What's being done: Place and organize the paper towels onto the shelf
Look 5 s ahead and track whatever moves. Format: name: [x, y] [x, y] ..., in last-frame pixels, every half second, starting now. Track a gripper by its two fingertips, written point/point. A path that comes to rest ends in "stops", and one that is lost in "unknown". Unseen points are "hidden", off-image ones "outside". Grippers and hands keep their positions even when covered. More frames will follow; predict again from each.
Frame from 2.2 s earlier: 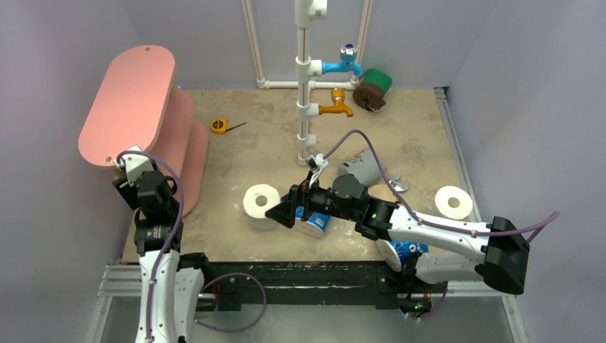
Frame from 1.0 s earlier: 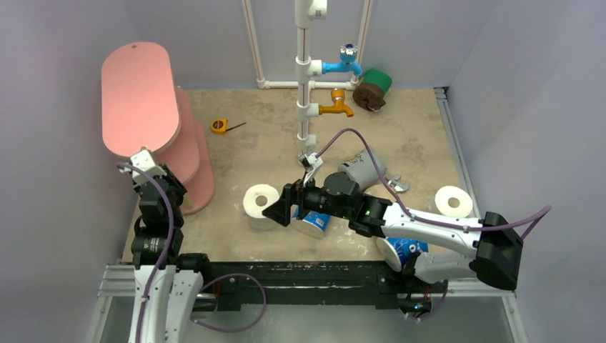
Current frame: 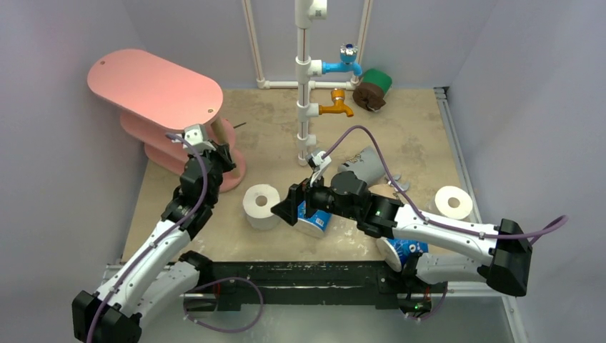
pink three-tier shelf: [169, 118] [169, 118] [169, 118] [169, 118] [172, 115] [186, 111] [207, 104] [217, 101] stops
robot's left gripper: [225, 143]/[226, 143] [228, 139]/[233, 138] [213, 149]/[233, 146] [221, 133]/[231, 132] [230, 124]/[239, 124] [251, 110]/[260, 110] [271, 101]/[280, 101] [279, 97]/[288, 98] [266, 99]/[293, 99] [237, 118]/[270, 117] [195, 164]/[226, 158]
robot's right gripper: [271, 209]/[290, 193] [276, 209]/[295, 191] [279, 211]/[298, 194] [285, 213]/[303, 196] [287, 215]/[306, 197] [289, 214]/[307, 197] [294, 214]/[313, 197] [296, 213]/[316, 196] [298, 212]/[318, 195] [299, 210]/[320, 193] [300, 207]/[323, 192]

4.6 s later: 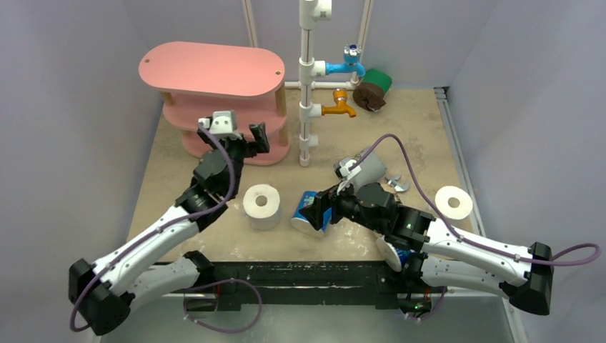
white paper towel roll: [262, 207] [262, 207] [262, 207] [262, 207] [262, 207] [262, 207] [261, 206] [255, 204] [248, 202] [229, 162] [207, 119]
robot's left gripper: [229, 124]/[262, 122] [195, 184]/[227, 176] [209, 211]/[238, 201] [231, 206]/[260, 201] [235, 205]/[260, 199] [237, 208]/[259, 202] [244, 207]/[258, 203] [243, 208]/[255, 205] [231, 205]/[243, 202] [205, 164]/[218, 156] [189, 136]/[197, 122]

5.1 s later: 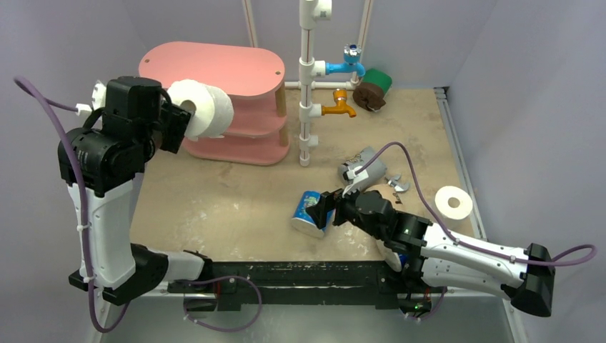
white paper towel roll: [200, 109] [188, 103] [187, 128] [190, 128] [194, 127] [197, 127] [199, 126] [202, 124] [204, 123] [208, 120] [211, 118]
robot's left gripper: [184, 128]/[190, 112] [174, 123]/[178, 107] [172, 142]/[177, 127] [175, 147]/[179, 133] [183, 142]/[186, 129] [189, 141]/[191, 128] [189, 141]/[191, 127] [193, 136]/[196, 123] [193, 135]/[197, 123] [194, 135]/[198, 123] [199, 129]/[203, 117]

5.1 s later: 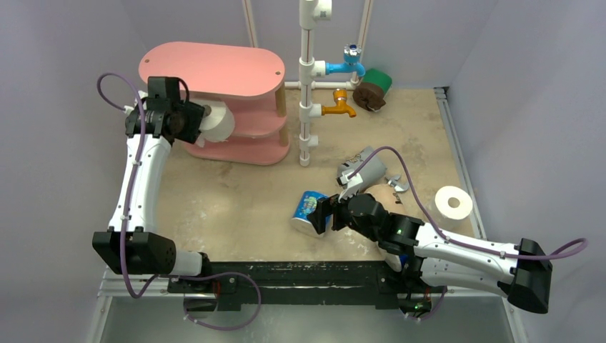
robot's left gripper: [199, 130]/[204, 115] [198, 128]/[204, 112] [200, 127]/[208, 105] [204, 124]/[211, 104] [205, 122]/[213, 103] [202, 129]/[213, 108] [191, 148]/[208, 132] [186, 152]/[213, 144] [191, 130]/[224, 129] [194, 127]/[227, 127] [196, 127]/[229, 124]

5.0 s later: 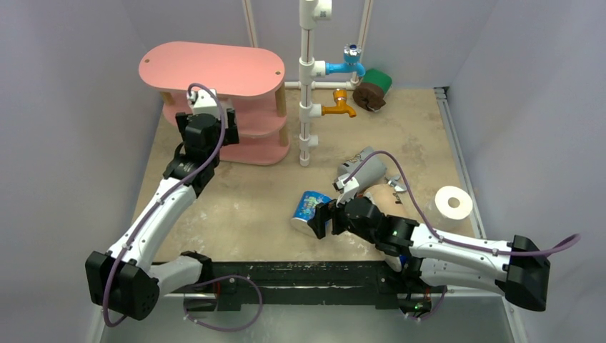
white paper towel roll: [209, 110] [207, 109] [206, 108] [199, 105] [196, 103] stops
robot's left gripper: [196, 127]/[228, 124] [193, 127]/[225, 122] [190, 125]/[221, 118] [179, 127]/[209, 117] [174, 127]/[203, 116] [169, 129]/[198, 116] [156, 148]/[185, 129] [203, 188]/[233, 181] [228, 209]/[254, 203] [267, 222]/[285, 223] [285, 229]/[300, 231]
robot's right gripper: [308, 222]/[331, 210] [308, 222]/[331, 210] [308, 222]/[331, 210] [308, 222]/[331, 210] [308, 223]/[331, 212] [308, 224]/[331, 212] [309, 223]/[332, 211] [315, 209]/[341, 201] [314, 202]/[339, 197] [313, 200]/[337, 196] [310, 201]/[333, 196]

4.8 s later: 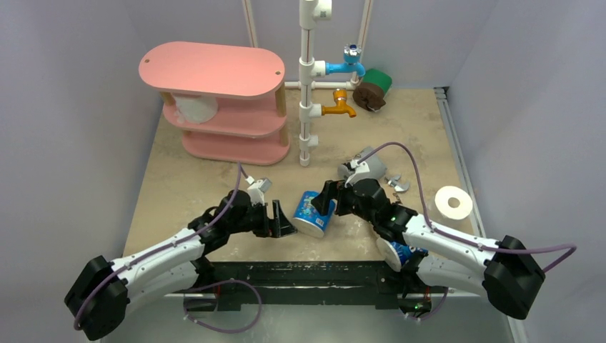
blue-wrapped paper towel roll: [312, 213] [314, 214] [311, 210] [309, 205] [309, 204] [309, 204] [310, 204] [311, 202] [277, 203] [243, 206] [256, 210]
robot's left gripper: [281, 228]/[296, 229] [289, 229]/[300, 229] [286, 222]/[298, 221] [277, 207]/[291, 205] [277, 204]/[292, 203] [292, 202]/[303, 199] [301, 202]/[307, 200] [302, 201]/[306, 200] [284, 187]/[293, 188] [239, 199]/[251, 201] [260, 205]/[269, 213]
robot's right gripper: [311, 200]/[335, 196] [310, 204]/[331, 199] [308, 214]/[329, 209] [307, 221]/[327, 215] [311, 216]/[332, 211] [315, 209]/[335, 206] [314, 209]/[335, 207] [314, 206]/[335, 203] [318, 203]/[338, 198] [321, 203]/[342, 197] [324, 204]/[346, 198]

